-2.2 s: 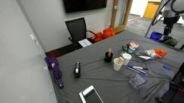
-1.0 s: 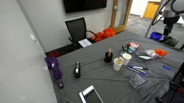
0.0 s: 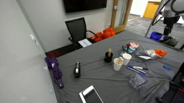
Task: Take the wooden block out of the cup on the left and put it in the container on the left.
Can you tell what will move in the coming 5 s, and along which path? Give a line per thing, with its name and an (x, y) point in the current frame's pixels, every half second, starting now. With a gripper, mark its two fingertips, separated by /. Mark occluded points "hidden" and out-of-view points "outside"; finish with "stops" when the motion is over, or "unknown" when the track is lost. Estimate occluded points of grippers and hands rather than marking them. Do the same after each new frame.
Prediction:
gripper: (169, 33)/(166, 38) (168, 33)/(165, 38) (163, 38)/(156, 42) (153, 45)/(144, 46) (144, 47)/(136, 47) (144, 47)/(135, 47) (138, 51)/(130, 52) (129, 58)/(120, 57) (125, 60)/(117, 60) (122, 60)/(117, 60) (121, 60)/(118, 60)

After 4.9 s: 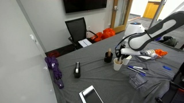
wooden block: (119, 63) (119, 62) (120, 59) (120, 55) (127, 60) (134, 65) (141, 70) (141, 74) (141, 76) stops
gripper: (121, 60)/(118, 60) (121, 59)/(118, 59) (122, 56)/(119, 56) (123, 51)/(120, 51) (131, 52)/(128, 52) (139, 59)/(135, 59) (142, 64)/(139, 65) (142, 68)/(139, 68) (142, 70)/(139, 71) stops

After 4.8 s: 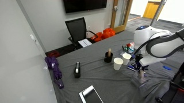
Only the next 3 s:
clear plastic container: (140, 80) (139, 80) (138, 81) (136, 82) stops
gripper: (142, 71)/(139, 72) (141, 72)/(137, 72) (142, 72)/(137, 73) (144, 71)/(133, 74) (143, 71)/(133, 74) (144, 68)/(134, 70) (144, 64)/(133, 66)

